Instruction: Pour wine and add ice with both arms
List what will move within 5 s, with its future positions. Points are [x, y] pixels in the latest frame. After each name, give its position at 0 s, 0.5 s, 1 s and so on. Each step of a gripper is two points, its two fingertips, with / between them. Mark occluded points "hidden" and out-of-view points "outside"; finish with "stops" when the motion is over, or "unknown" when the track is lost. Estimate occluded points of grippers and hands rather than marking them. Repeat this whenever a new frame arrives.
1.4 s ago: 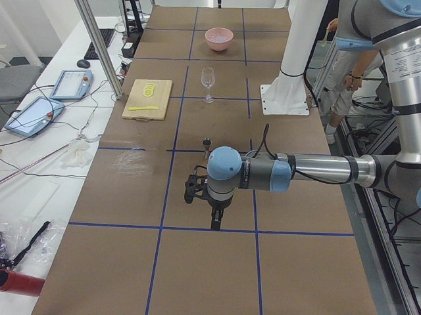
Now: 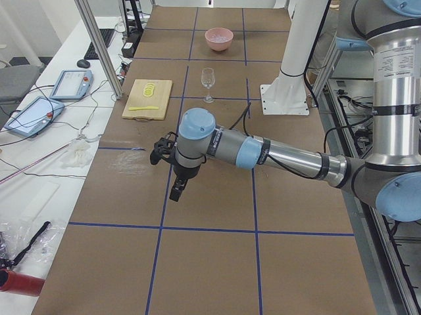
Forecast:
robot's left gripper: [176, 200]/[186, 179] [148, 160]/[166, 145] [161, 137]/[176, 123] [180, 136]/[190, 121] [193, 140]/[199, 124] [202, 146]/[205, 130] [203, 149]/[207, 135] [205, 153]/[208, 140] [205, 156]/[208, 143] [204, 154]/[206, 146] [204, 152]/[205, 148]

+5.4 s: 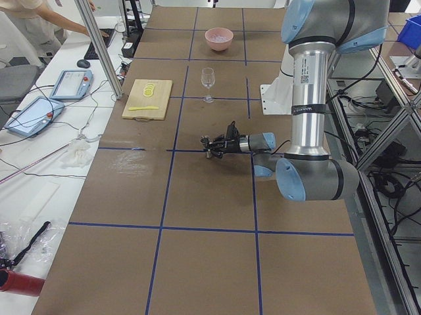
steel jigger: [207, 147] [207, 127] [207, 108] [207, 93] [207, 81] [207, 80] [207, 80] [206, 79] [205, 79] [204, 77] [203, 76]
robot's left gripper: [204, 149]/[205, 146] [204, 140]/[204, 137] [204, 114]/[205, 112] [204, 87]/[205, 86] [204, 81]/[205, 80] [203, 83]/[205, 83] [203, 81]/[205, 82] [202, 80]/[204, 82] [202, 80]/[203, 82] [202, 78]/[203, 81] [201, 75]/[202, 78]

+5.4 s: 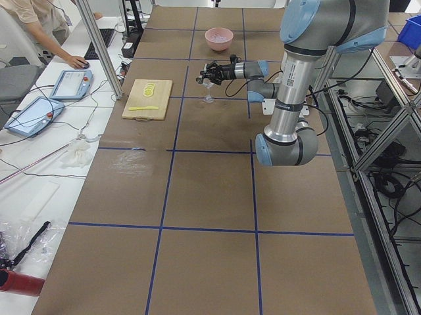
steel jigger: [203, 75] [201, 72] [199, 69] [200, 81] [202, 102] [204, 125] [204, 132] [204, 136] [203, 140] [203, 145] [205, 145]
robot's left gripper: [200, 74]/[201, 77] [198, 71]/[199, 74] [196, 67]/[197, 70] [196, 80]/[198, 81] [199, 106]/[201, 106] [200, 127]/[202, 126] [200, 133]/[202, 131] [201, 140]/[203, 137] [199, 145]/[200, 142] [199, 148]/[200, 145] [202, 148]/[203, 145]

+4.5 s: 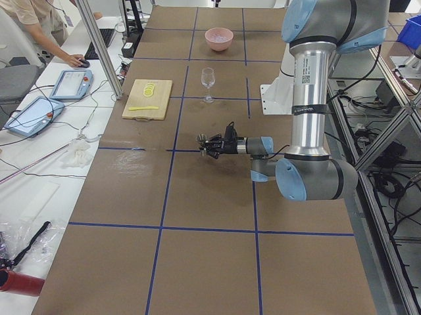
robot's left gripper: [199, 148]/[200, 145] [202, 148]/[203, 145] [204, 148]/[205, 144] [204, 150]/[206, 145] [204, 151]/[206, 144] [203, 148]/[206, 134] [202, 139]/[206, 125] [189, 136]/[196, 123] [166, 144]/[175, 133] [137, 157]/[151, 147] [151, 197]/[164, 181]

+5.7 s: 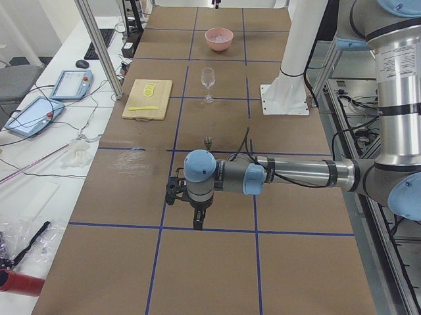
clear ice cube: [220, 39] [220, 39] [220, 39] [220, 39] [220, 38] [220, 37] [216, 39] [213, 41] [211, 52] [210, 62] [210, 66]
robot's left gripper: [199, 225]/[204, 202] [198, 222]/[203, 199] [197, 219]/[202, 196] stops
robot's right gripper: [217, 12]/[213, 8] [217, 29]/[215, 25] [219, 41]/[217, 35] [221, 42]/[219, 37] [221, 42]/[220, 40] [221, 40]/[220, 39] [219, 39]/[218, 38] [214, 43]/[213, 41] [213, 53]/[212, 52] [211, 65]/[211, 63] [211, 68]/[210, 66]

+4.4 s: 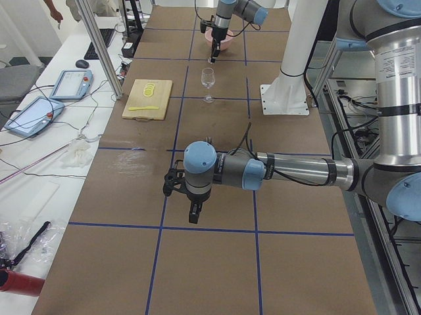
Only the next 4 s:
clear ice cube: [210, 61] [210, 66] [210, 68] [210, 70] [209, 76] [208, 81] [208, 84] stops
robot's right gripper: [211, 63]/[211, 62] [211, 68]/[211, 66] [209, 69]/[209, 66] [210, 70]/[209, 62] [202, 59]/[201, 51] [196, 36]/[193, 29] [206, 17]/[203, 11] [215, 10]/[214, 4] [219, 10]/[218, 4]

